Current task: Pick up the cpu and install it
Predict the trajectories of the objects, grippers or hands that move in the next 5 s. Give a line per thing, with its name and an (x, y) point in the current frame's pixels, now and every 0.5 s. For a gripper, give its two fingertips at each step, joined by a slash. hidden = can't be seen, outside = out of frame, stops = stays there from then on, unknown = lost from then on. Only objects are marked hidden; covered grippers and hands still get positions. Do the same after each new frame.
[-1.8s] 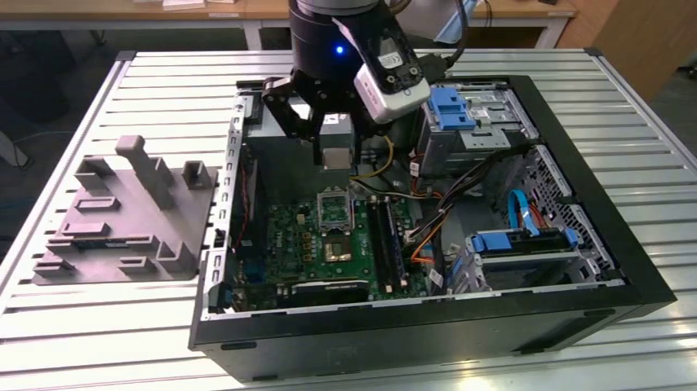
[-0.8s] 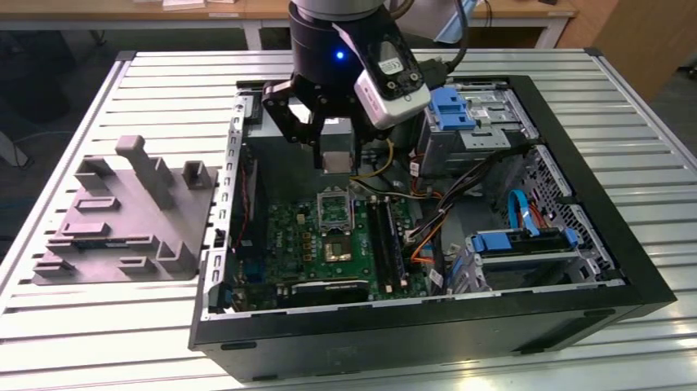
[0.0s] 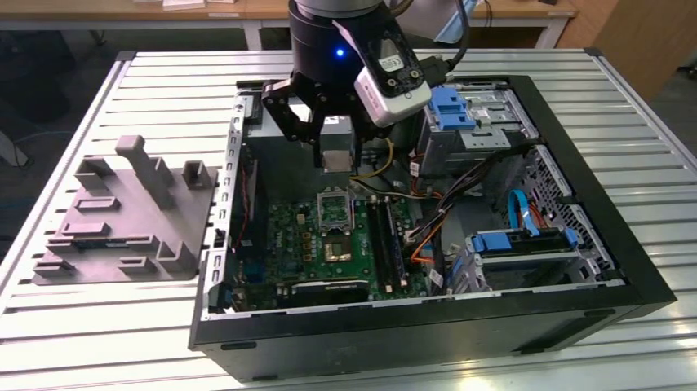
silver square CPU: (337, 161) (337, 161) (337, 162) (337, 163) (337, 162) (337, 162) (337, 163) (337, 164) (337, 167) (337, 175) (338, 179)
gripper: (357, 165)/(324, 167) (357, 165)/(324, 167) (357, 168)/(324, 169) (357, 165)/(324, 167) (357, 165)/(324, 167) (357, 168)/(324, 170) (357, 169)/(325, 170) (357, 169)/(325, 170) (357, 169)/(325, 170) (358, 182)/(325, 183) (358, 185)/(326, 187)

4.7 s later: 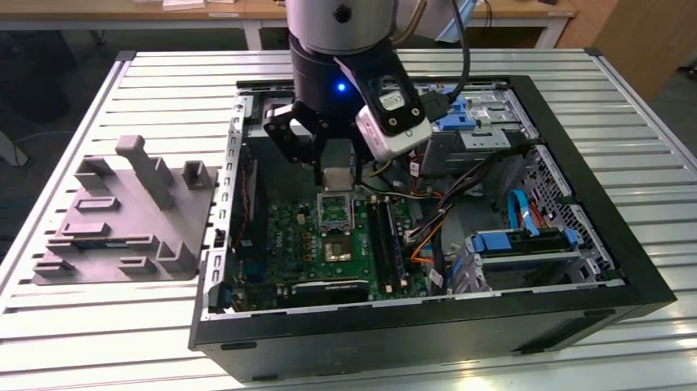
silver square CPU: (338, 178) (338, 179) (338, 180) (338, 182) (338, 183) (338, 187) (339, 190) (340, 194) (341, 198) (341, 202) (341, 207)
gripper: (358, 183)/(325, 185) (358, 185)/(326, 187) (358, 186)/(326, 188) (358, 187)/(326, 189) (358, 187)/(326, 189) (361, 189)/(329, 191) (361, 193)/(329, 196) (361, 198)/(330, 200) (361, 202)/(330, 204) (361, 207)/(330, 209) (360, 211)/(331, 213)

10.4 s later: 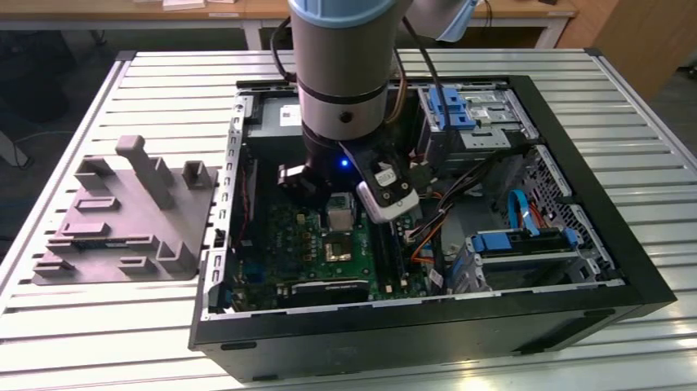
silver square CPU: (340, 219) (340, 221) (340, 223) (340, 223) (340, 224) (340, 227) (340, 229) stops

